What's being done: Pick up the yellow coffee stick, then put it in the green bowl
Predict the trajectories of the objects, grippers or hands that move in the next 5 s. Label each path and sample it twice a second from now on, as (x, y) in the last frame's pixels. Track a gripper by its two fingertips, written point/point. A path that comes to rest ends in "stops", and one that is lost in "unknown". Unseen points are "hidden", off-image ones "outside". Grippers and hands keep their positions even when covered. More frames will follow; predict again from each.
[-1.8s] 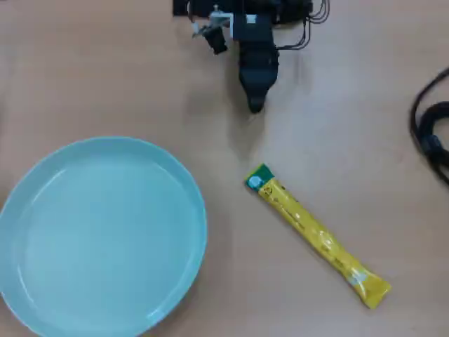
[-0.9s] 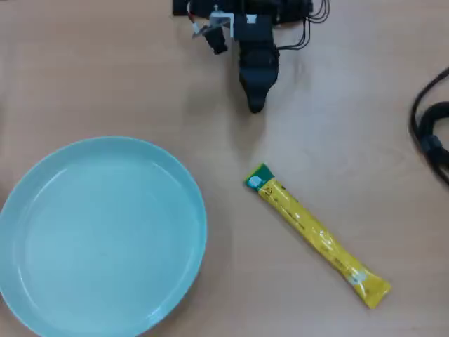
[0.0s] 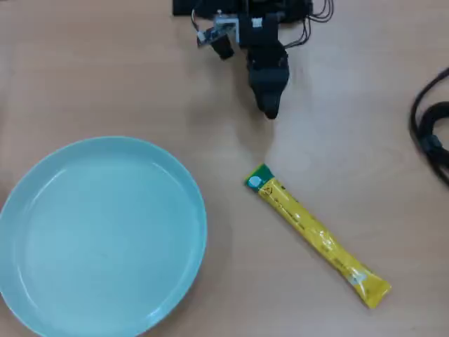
yellow coffee stick: (318, 236) (318, 236) (318, 236) (318, 236) (318, 236) (318, 236) (318, 236) (319, 235) (323, 230) (327, 225) (330, 218)
gripper: (270, 124)/(265, 104) (295, 130)/(281, 98) (316, 134)/(306, 98) (319, 165)/(325, 125) (307, 209)/(329, 168) (297, 237)/(325, 198) (300, 244)/(330, 208) (306, 257)/(335, 222) (316, 258)/(336, 234) (328, 245)/(334, 238) (331, 241)/(334, 237)

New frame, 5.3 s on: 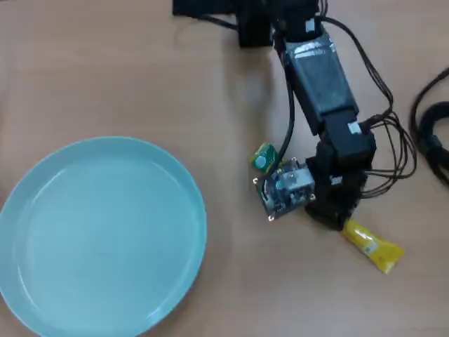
yellow coffee stick: (327, 208) (330, 193) (314, 173) (285, 150) (254, 130) (199, 136) (154, 151) (133, 165) (112, 178) (115, 197) (112, 207)
gripper: (329, 225)/(330, 223) (335, 212)/(336, 210) (345, 184)/(345, 182) (317, 146)/(318, 144) (271, 153)/(271, 152) (214, 160)/(215, 158) (159, 172)/(161, 171) (120, 181)/(121, 180) (107, 195)/(109, 194) (114, 216)/(115, 215) (103, 228)/(114, 221)

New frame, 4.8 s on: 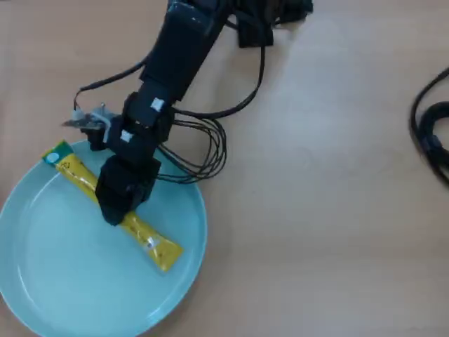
gripper: (111, 222)/(113, 221) (89, 233)/(115, 218) (95, 232)/(130, 208) (139, 203)/(171, 180) (195, 174)/(218, 152) (219, 136)/(236, 120) (224, 122)/(239, 112) (234, 114)/(247, 105) (244, 114)/(252, 102) (251, 106)/(252, 105) (251, 106)/(252, 105)

